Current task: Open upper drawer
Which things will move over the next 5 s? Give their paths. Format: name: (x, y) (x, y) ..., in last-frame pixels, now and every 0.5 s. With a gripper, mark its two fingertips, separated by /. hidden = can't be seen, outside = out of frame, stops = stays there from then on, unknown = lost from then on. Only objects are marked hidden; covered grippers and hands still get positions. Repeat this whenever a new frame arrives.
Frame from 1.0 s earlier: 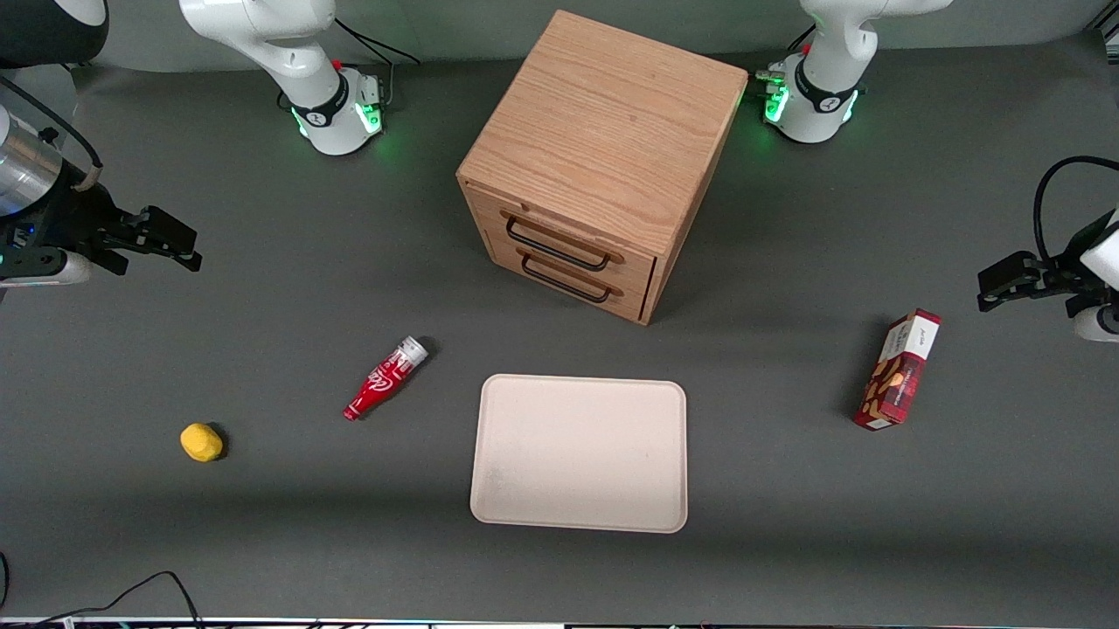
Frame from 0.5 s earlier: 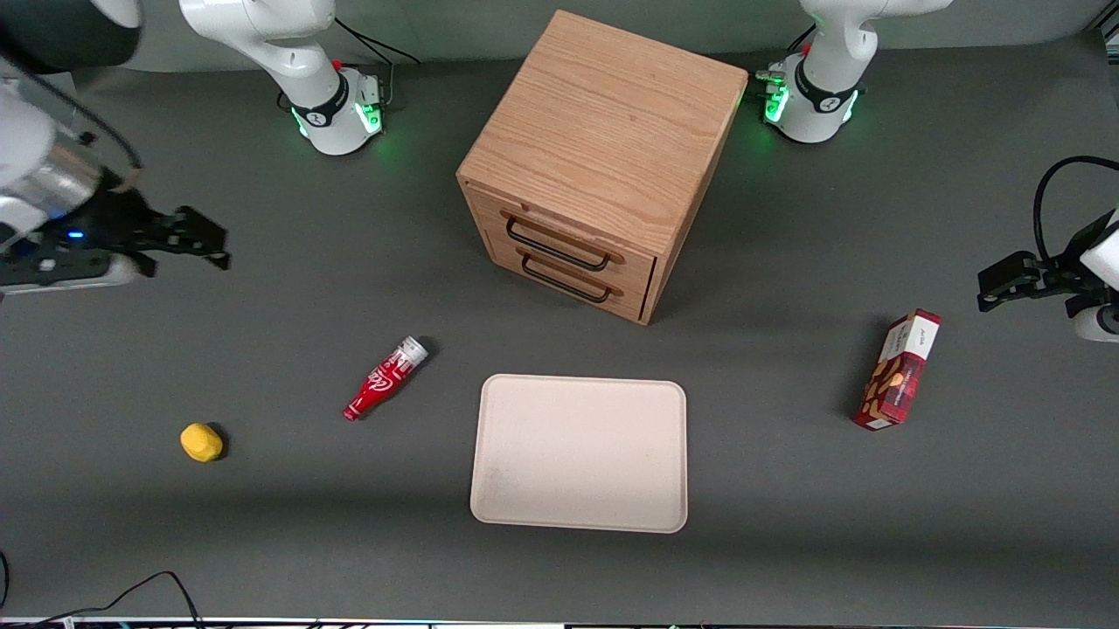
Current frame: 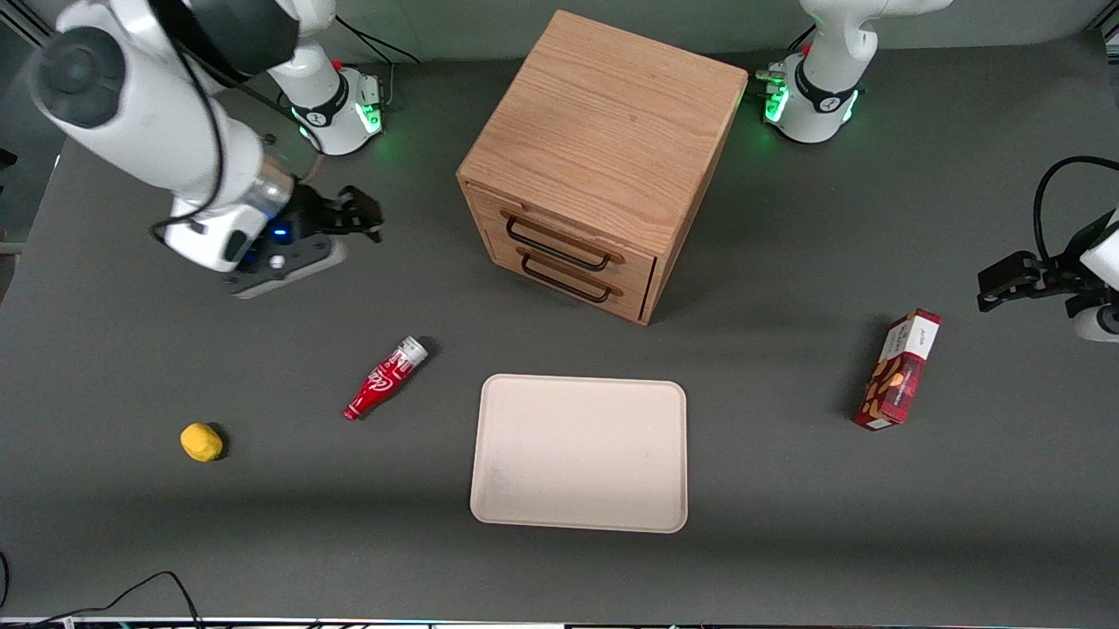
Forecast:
wooden upper drawer with black handle: (587, 183) (587, 183) (587, 183) (587, 183) (587, 184) (587, 185) (581, 199) (576, 208) (563, 232) (551, 256) (542, 274)
gripper: (316, 262)/(376, 238) (445, 278)/(494, 244) (498, 285)/(544, 251) (518, 277)/(562, 243) (522, 270)/(565, 236) (521, 274)/(563, 239) (498, 295)/(539, 260) (484, 307)/(525, 271) (459, 332)/(502, 297) (443, 361)/(488, 325) (417, 395)/(463, 359)

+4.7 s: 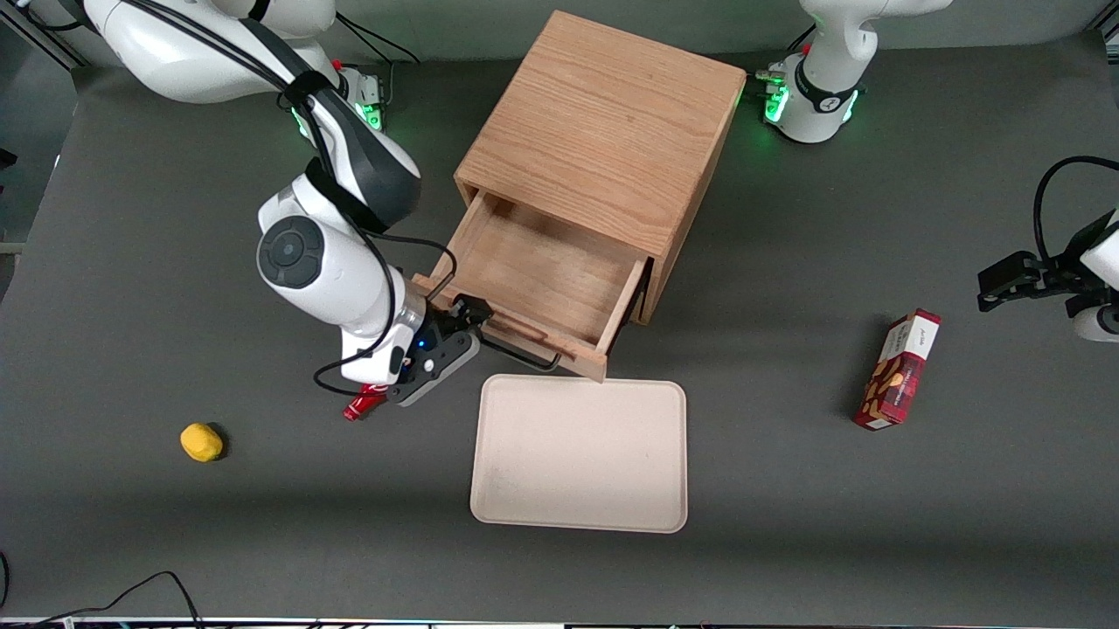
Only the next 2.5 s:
wooden upper drawer with black handle: (547, 264) (539, 280) (531, 295) stops
gripper: (437, 372)/(482, 337) (408, 402)/(454, 365) (395, 408)/(443, 372) (377, 367)/(433, 342) (159, 308)/(225, 304) (31, 254)/(93, 264)

